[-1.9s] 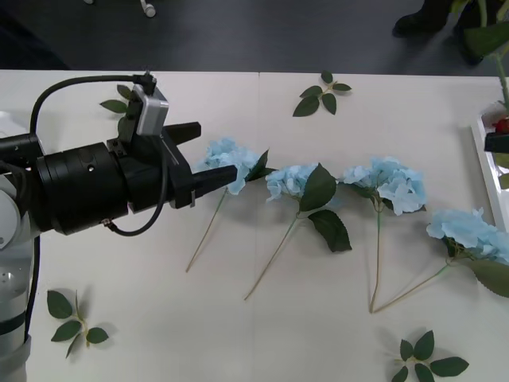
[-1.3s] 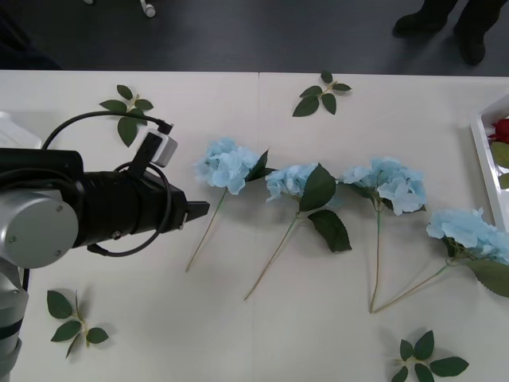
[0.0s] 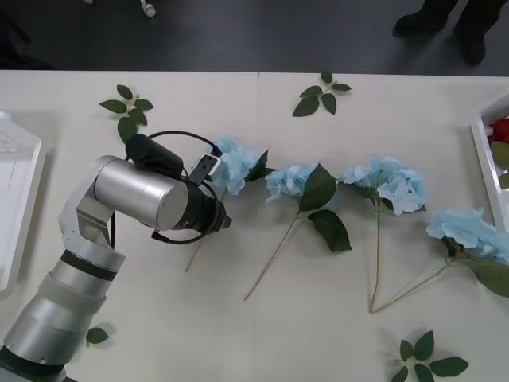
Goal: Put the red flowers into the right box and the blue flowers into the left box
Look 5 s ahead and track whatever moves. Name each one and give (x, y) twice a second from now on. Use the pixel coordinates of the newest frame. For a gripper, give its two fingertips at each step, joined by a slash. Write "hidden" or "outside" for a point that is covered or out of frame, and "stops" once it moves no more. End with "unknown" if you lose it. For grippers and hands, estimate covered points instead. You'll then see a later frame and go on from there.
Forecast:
blue hydrangea flower: (228, 180) (228, 180) (225, 177) (142, 145) (45, 116) hidden hidden (2, 177) stops
robot's left gripper: (228, 221)/(193, 204) (231, 222)/(202, 208) (214, 213)/(214, 213) (167, 187)/(166, 187) (30, 175)/(30, 175) outside outside outside outside (16, 129)/outside (70, 125)/(37, 125)
robot's right gripper: outside outside outside (504, 291)/outside (447, 315)/(462, 344) (455, 330)/(476, 363) (477, 299)/(501, 332) (454, 280)/(478, 308) (426, 274)/(448, 301) (412, 276)/(434, 300) (403, 284)/(425, 308)

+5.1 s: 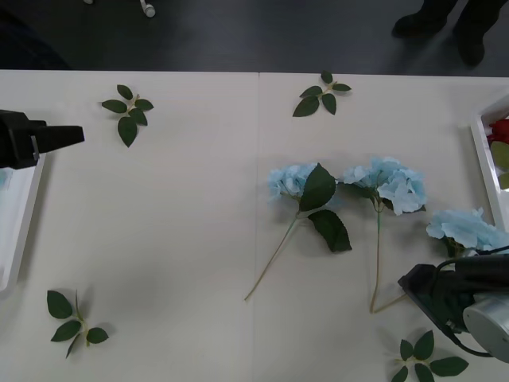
blue hydrangea flower: (468, 253) (468, 253) (471, 240) (475, 223) (479, 207) (485, 164) (499, 52) (481, 76) (374, 80) (267, 84) (177, 83)
robot's left gripper: (79, 134)/(48, 127) (107, 160)/(86, 134) (108, 159)/(90, 133) (93, 188)/(87, 149) (68, 192)/(69, 149) (65, 197)/(71, 152) (84, 202)/(93, 154) (104, 204)/(113, 156) (118, 206)/(125, 160) (128, 205)/(132, 157) (168, 197)/(167, 154)
robot's right gripper: (404, 284)/(425, 308) (409, 280)/(430, 304) (411, 276)/(431, 298) (419, 288)/(420, 288) (439, 261)/(439, 261) (474, 232)/(474, 232) outside (498, 153)/(498, 153) (389, 106)/(389, 106) (270, 127)/(270, 126) (197, 142)/(197, 142)

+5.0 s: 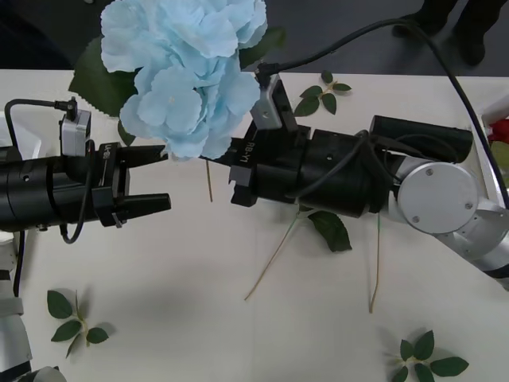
blue hydrangea flower: (177, 83) (169, 84) (171, 84) (173, 62) (142, 59) (55, 60) (2, 60) hidden hidden hidden hidden
robot's left gripper: (168, 197)/(167, 154) (207, 194)/(201, 154) (216, 177)/(215, 171) (216, 174)/(216, 173) (203, 161)/(203, 161) (107, 166)/(107, 165) outside outside outside outside outside
robot's right gripper: (197, 142)/(197, 142) (190, 142)/(190, 142) (190, 142)/(191, 142) (186, 150)/(195, 135) (175, 168)/(205, 120) (188, 154)/(220, 116) (294, 146)/(309, 111) (372, 174)/(386, 169) (393, 207)/(430, 198) (412, 256)/(460, 256) (378, 255)/(424, 259)

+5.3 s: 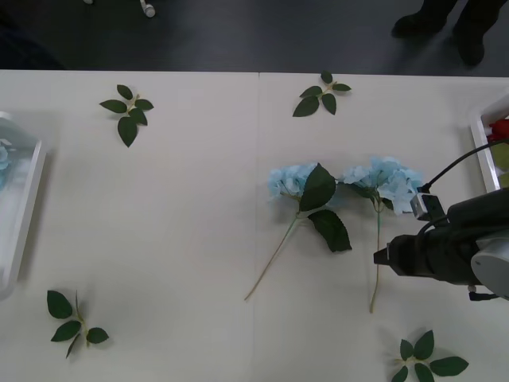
blue hydrangea flower: (385, 201) (385, 201) (385, 201) (388, 196) (401, 171) (414, 147) (432, 88) (431, 47) (433, 26) (387, 23) (302, 32)
robot's left gripper: outside (9, 166)/outside (54, 191)/(44, 154) (70, 203)/(69, 155) (88, 205)/(86, 153) (96, 209)/(93, 154) (95, 209)/(94, 153) (101, 207)/(99, 151) (101, 208)/(101, 151) (102, 204)/(100, 148) (102, 199)/(98, 143)
robot's right gripper: (378, 259)/(422, 263) (373, 240)/(415, 245) (368, 240)/(409, 247) (366, 239)/(392, 243) (384, 246)/(384, 246) (404, 205)/(404, 205) (436, 158)/(436, 158) (428, 120)/(428, 120) (420, 96)/(420, 96) (346, 99)/(346, 99) (230, 98)/(230, 98)

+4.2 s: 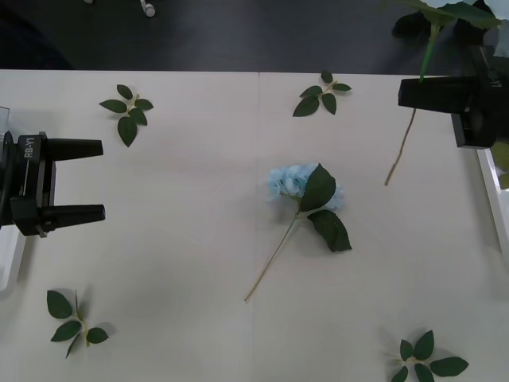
blue hydrangea flower: (438, 17) (353, 27) (268, 36) (183, 45) (180, 43) (177, 42) (165, 36) (148, 27) hidden hidden hidden
robot's left gripper: (101, 208)/(100, 151) (102, 203)/(99, 147) (109, 196)/(104, 141) (138, 194)/(132, 142) (175, 194)/(167, 144) (197, 180)/(193, 155) (196, 169)/(196, 168) (193, 167)/(193, 166) (117, 154)/(117, 154) outside outside
robot's right gripper: (401, 89)/(401, 89) (305, 108)/(305, 107) (201, 99)/(201, 99) (172, 119)/(172, 119) (165, 118)/(165, 118) (165, 118)/(165, 118) (162, 121)/(168, 115) (146, 141)/(181, 99) (148, 141)/(186, 107) (259, 151)/(266, 111) (373, 159)/(360, 139)

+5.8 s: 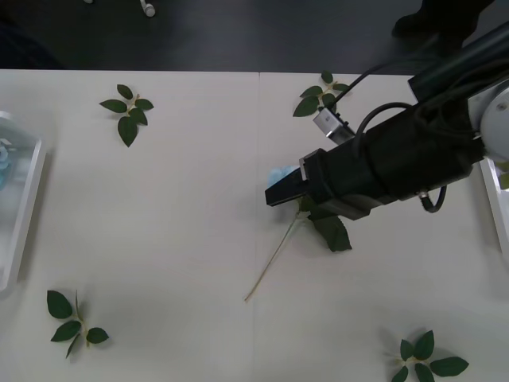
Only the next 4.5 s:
blue hydrangea flower: (307, 208) (307, 208) (307, 208) (307, 208) (307, 208) (308, 208) (310, 208) (311, 208) (314, 212) (321, 210)
robot's left gripper: outside outside outside outside outside (40, 203)/(12, 175) (83, 228)/(74, 179) (85, 227)/(83, 174) (85, 220)/(83, 169) (84, 219)/(82, 167)
robot's right gripper: (270, 197)/(309, 212) (255, 223)/(298, 246) (257, 224)/(295, 250) (273, 222)/(310, 246) (276, 236)/(312, 258) (281, 237)/(317, 259) (280, 238)/(317, 259) (288, 238)/(327, 258) (301, 240)/(321, 251) (309, 246)/(310, 246)

